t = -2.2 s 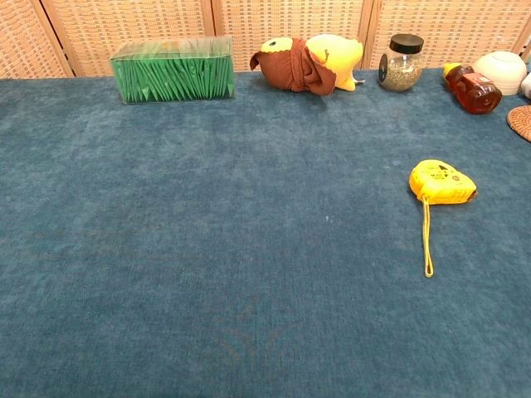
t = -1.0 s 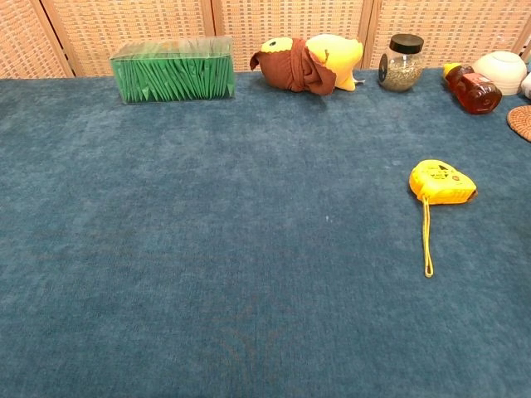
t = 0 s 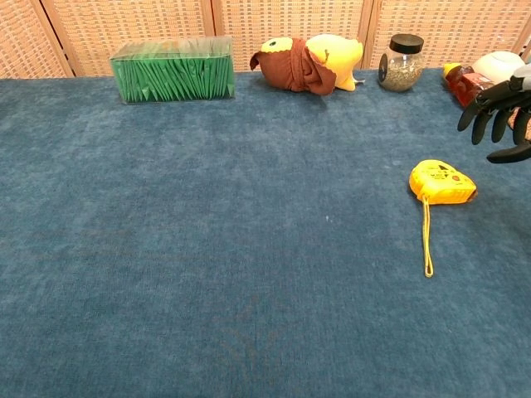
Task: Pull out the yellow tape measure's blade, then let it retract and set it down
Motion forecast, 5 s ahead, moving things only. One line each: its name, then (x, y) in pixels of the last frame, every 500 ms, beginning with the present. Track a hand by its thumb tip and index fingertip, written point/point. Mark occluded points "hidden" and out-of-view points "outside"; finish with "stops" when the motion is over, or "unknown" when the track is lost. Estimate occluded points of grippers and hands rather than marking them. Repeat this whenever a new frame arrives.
yellow tape measure: (441, 184) (441, 184) (441, 184) (441, 184) (435, 185) (425, 184) (425, 185) (425, 185) (425, 185) (436, 186) (457, 187)
right robot hand: (489, 158)/(460, 129) (483, 166)/(459, 141) (488, 186)/(464, 160) (498, 201)/(472, 175) (493, 214)/(467, 187) (474, 226)/(447, 197) (435, 221)/(408, 188) (389, 218)/(363, 185) (366, 216)/(344, 185) (374, 206)/(356, 178) (411, 195)/(393, 168)

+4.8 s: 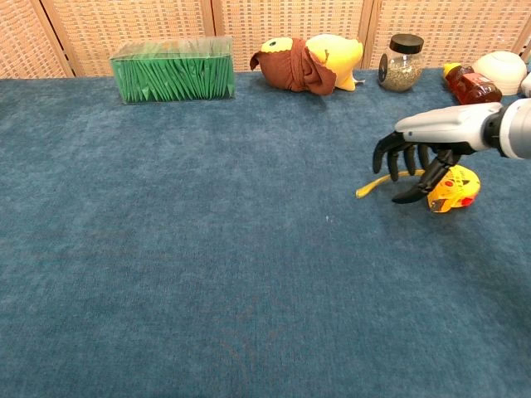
yellow tape measure: (452, 187) (465, 186) (469, 187) (469, 187) (469, 187) (469, 186) (469, 185) (463, 187) (460, 185) (453, 176) (439, 159)
right robot hand: (393, 200)/(376, 172) (436, 187)/(420, 162) (458, 179)/(441, 153) (472, 188)/(451, 150) (481, 196)/(462, 156) (483, 202)/(466, 160) (475, 206)/(466, 166) (465, 204)/(459, 167) (457, 204)/(453, 165) (450, 195)/(445, 155) (439, 182)/(431, 136)

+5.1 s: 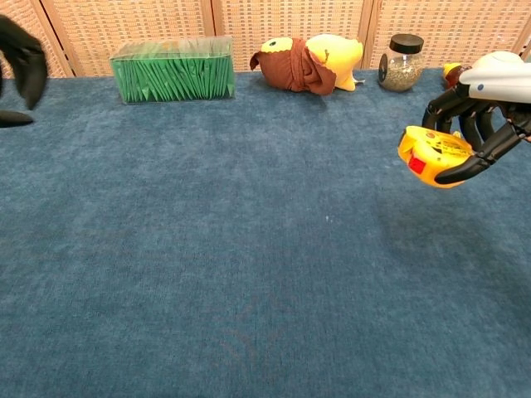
yellow tape measure: (436, 156) (413, 149) (402, 151) (397, 152) (384, 149) (382, 145) (382, 141) (375, 140) (368, 139) stops
left robot hand: (32, 120)/(31, 106) (160, 127)/(158, 119) (235, 129)/(241, 114) (267, 126)/(274, 111) (303, 124)/(295, 117) (326, 103)/(303, 120) (316, 108)/(303, 113) (317, 106)/(309, 107) (324, 103)/(318, 102) (338, 98)/(336, 98) (340, 103)/(336, 103)
right robot hand: (436, 179)/(428, 132) (416, 176)/(403, 123) (403, 179)/(392, 122) (400, 181)/(387, 122) (386, 179)/(374, 119) (383, 175)/(372, 116) (383, 170)/(373, 111) (378, 169)/(366, 109) (371, 168)/(358, 107) (373, 166)/(360, 104) (376, 165)/(364, 104)

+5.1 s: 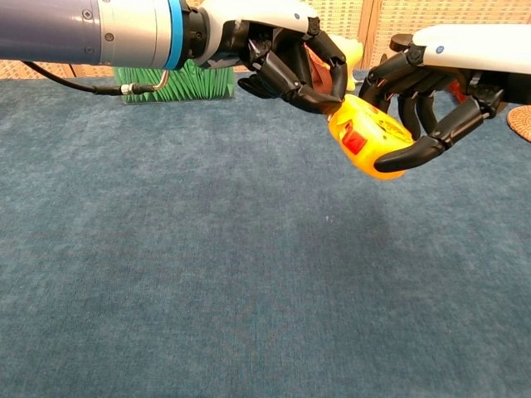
yellow tape measure: (372, 136) (373, 138) (382, 143) (405, 153) (432, 164) (462, 168) (487, 168) (490, 170) (480, 169) (455, 164) (439, 162)
left robot hand: (339, 105)/(335, 104) (330, 115)/(324, 105) (315, 117)/(310, 107) (273, 122)/(269, 113) (213, 134)/(209, 124) (157, 142)/(152, 133) (99, 155)/(93, 147) (86, 156)/(80, 148) (112, 154)/(106, 146) (189, 153)/(184, 145) (245, 157)/(248, 147)
right robot hand: (377, 165)/(364, 104) (378, 167)/(366, 107) (387, 171)/(374, 113) (410, 179)/(395, 125) (438, 190)/(421, 136) (470, 194)/(450, 140) (496, 194)/(475, 140) (498, 196)/(478, 142) (488, 195)/(467, 142) (462, 191)/(444, 137) (444, 187)/(428, 134)

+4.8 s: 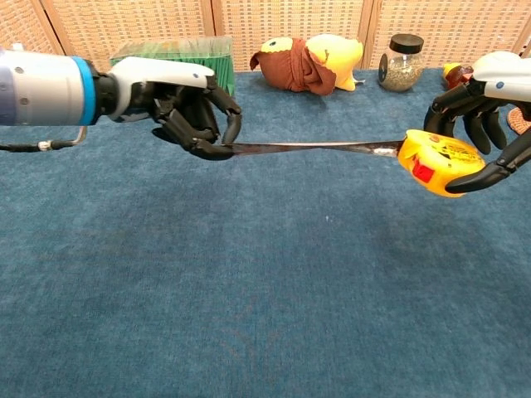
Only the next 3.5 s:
yellow tape measure: (441, 163) (438, 162) (452, 165) (466, 184) (471, 203) (460, 210) stops
left robot hand: (231, 153)/(227, 144) (251, 158)/(263, 146) (198, 140)/(224, 116) (98, 102)/(127, 76) (17, 105)/(46, 78) (0, 109)/(18, 84) outside outside
right robot hand: (447, 188)/(431, 134) (443, 187)/(428, 135) (456, 189)/(443, 139) (469, 205)/(457, 160) (478, 212)/(464, 171) (484, 193)/(461, 153) outside outside

